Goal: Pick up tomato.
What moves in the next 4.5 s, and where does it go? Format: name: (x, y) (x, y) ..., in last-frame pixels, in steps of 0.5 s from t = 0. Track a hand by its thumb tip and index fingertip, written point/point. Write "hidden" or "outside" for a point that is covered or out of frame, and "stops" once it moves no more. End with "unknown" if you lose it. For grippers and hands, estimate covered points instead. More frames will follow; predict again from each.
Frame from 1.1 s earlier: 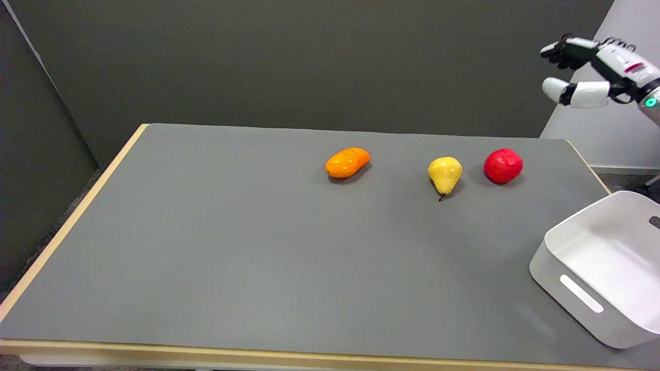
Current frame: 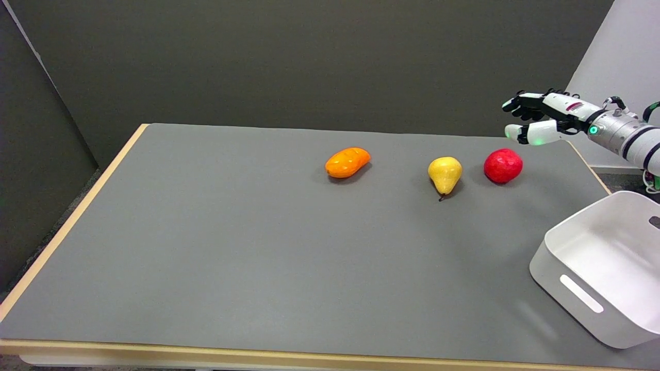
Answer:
white and black robot hand: (506, 131)/(503, 108) (500, 132)/(498, 110) (494, 137)/(492, 118) (491, 143)/(490, 123) (493, 152)/(494, 134) (493, 161)/(494, 142) (490, 168)/(488, 147) (491, 174)/(487, 152) (487, 173)/(489, 148) (481, 171)/(491, 143)

